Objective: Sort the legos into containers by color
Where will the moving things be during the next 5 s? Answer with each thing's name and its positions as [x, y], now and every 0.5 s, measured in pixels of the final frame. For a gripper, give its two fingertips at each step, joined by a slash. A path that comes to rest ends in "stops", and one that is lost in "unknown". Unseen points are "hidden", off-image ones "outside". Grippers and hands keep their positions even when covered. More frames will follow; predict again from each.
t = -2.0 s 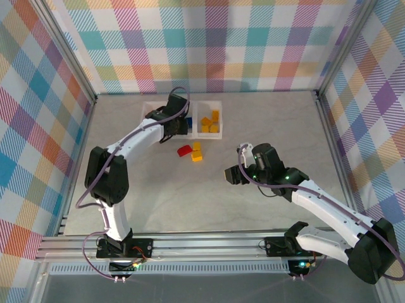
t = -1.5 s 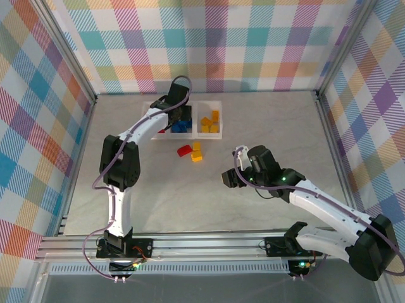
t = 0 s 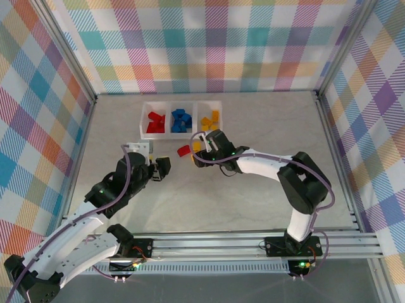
yellow lego brick: [197, 156] hidden hidden hidden [204, 121] [203, 118] [203, 115] stops
robot's left gripper: [153, 158]/[167, 158] [152, 162]/[165, 164] [154, 163]/[168, 165] [156, 163]/[168, 166] [156, 159]/[170, 162] [164, 162]/[177, 164] [173, 157]/[185, 160] [179, 141]/[189, 145] [177, 146]/[185, 151] [178, 148]/[185, 152] [181, 149]/[187, 153]
robot's right gripper: [196, 158]/[209, 153] [192, 160]/[206, 155] [192, 160]/[201, 157] [195, 155]/[202, 152] [203, 121]/[211, 118] [202, 112]/[215, 108] [211, 127]/[225, 123] [223, 161]/[235, 156] [226, 168]/[237, 161] [225, 170]/[236, 163] [225, 171]/[236, 164]

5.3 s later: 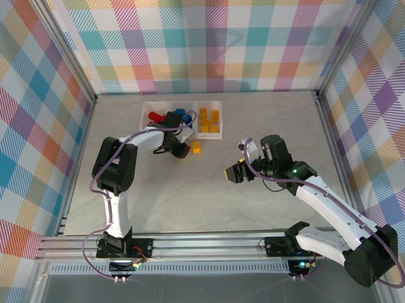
red lego brick: [184, 150] [173, 132] [167, 121] hidden [157, 125] stops
yellow lego brick: [197, 147] [197, 147] [197, 147] [197, 147] [197, 147] [197, 147] [197, 147] hidden hidden hidden [198, 117]
robot's left gripper: [180, 150]/[185, 154] [173, 141]/[178, 144] [154, 116]/[160, 118] [149, 118]/[159, 119] [141, 116]/[155, 117] [162, 139]/[176, 146] [165, 151]/[179, 157] [164, 152]/[178, 158] [164, 153]/[178, 159] stops
robot's right gripper: [225, 171]/[236, 164] [226, 171]/[237, 164] [225, 172]/[236, 165] [225, 174]/[236, 166] [224, 174]/[235, 166] [214, 166]/[227, 158] [205, 154]/[220, 150] [191, 149]/[204, 145] [191, 149]/[203, 146] [194, 148]/[200, 146] [196, 132]/[202, 130]

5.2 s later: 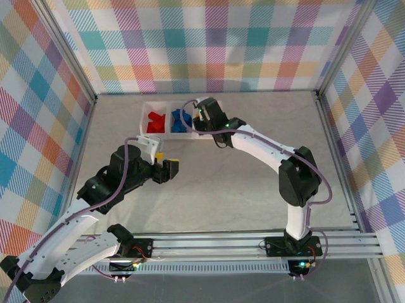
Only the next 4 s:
yellow lego brick: [198, 117] hidden [209, 112] stops
robot's left gripper: [164, 155]/[178, 161] [165, 156]/[179, 162] [162, 155]/[177, 161] [152, 145]/[175, 151] [149, 129]/[175, 134] [102, 130]/[127, 121] [106, 156]/[128, 147] [113, 155]/[134, 147] [125, 154]/[146, 150]
robot's right gripper: [198, 121]/[205, 118] [203, 108]/[211, 105] [208, 116]/[220, 112] [221, 120]/[242, 114] [244, 134]/[268, 130] [272, 133]/[298, 135] [281, 144]/[304, 149] [278, 145]/[300, 149] [265, 151]/[284, 151]

